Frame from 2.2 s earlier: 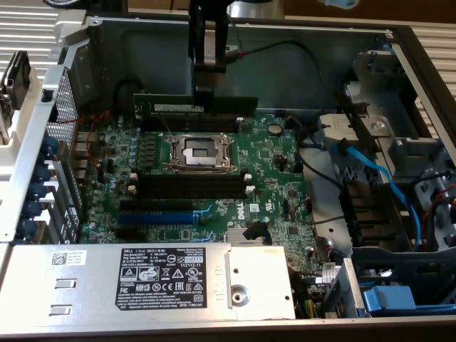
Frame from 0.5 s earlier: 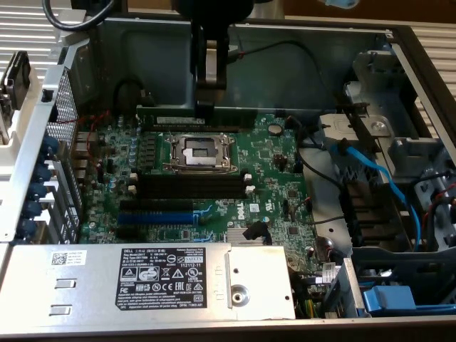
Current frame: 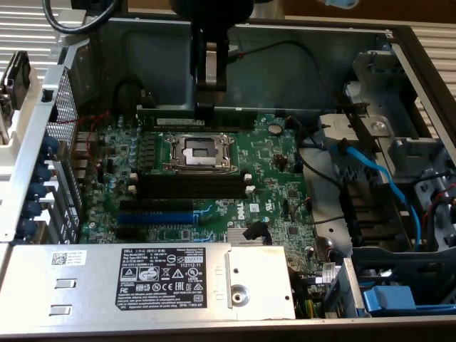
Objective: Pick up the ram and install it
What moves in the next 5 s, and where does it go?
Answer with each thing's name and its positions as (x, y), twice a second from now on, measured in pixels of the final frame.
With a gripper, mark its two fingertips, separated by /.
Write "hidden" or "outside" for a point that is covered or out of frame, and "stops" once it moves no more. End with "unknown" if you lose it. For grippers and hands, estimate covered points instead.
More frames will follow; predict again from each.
green RAM stick: (196, 118) (196, 120) (196, 121) (196, 123) (195, 125) (195, 127) (195, 127) (195, 128) (194, 131) (194, 136) (194, 141)
gripper: (202, 114)/(202, 116) (202, 115)/(202, 117) (202, 116)/(202, 117) (201, 118)/(201, 120) (201, 121)/(201, 122) (200, 122)/(200, 124) (200, 123)/(200, 124) (199, 123)/(199, 125) (199, 127)/(199, 128) (199, 132)/(199, 134) (199, 136)/(199, 138)

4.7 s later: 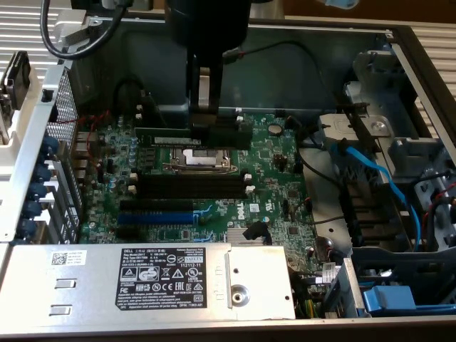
green RAM stick: (194, 138) (194, 142) (194, 146) (194, 149) (194, 151) (193, 154) (193, 157) (193, 161) (192, 164) (192, 167) (193, 169)
gripper: (199, 134)/(199, 135) (199, 138)/(199, 139) (199, 142)/(199, 144) (199, 145)/(199, 146) (199, 146)/(199, 148) (198, 149)/(198, 150) (198, 153)/(198, 154) (197, 156)/(197, 158) (197, 159)/(197, 161) (197, 163)/(197, 164) (198, 164)/(198, 166)

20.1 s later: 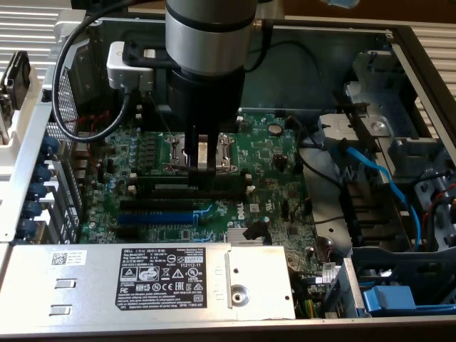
gripper: (196, 181)/(196, 182) (196, 181)/(196, 182) (196, 178)/(196, 185) (196, 178)/(196, 185) (196, 178)/(196, 185) (196, 176)/(196, 183) (196, 175)/(196, 182) (196, 175)/(196, 182) (196, 173)/(196, 180) (196, 172)/(196, 179) (196, 169)/(197, 176)

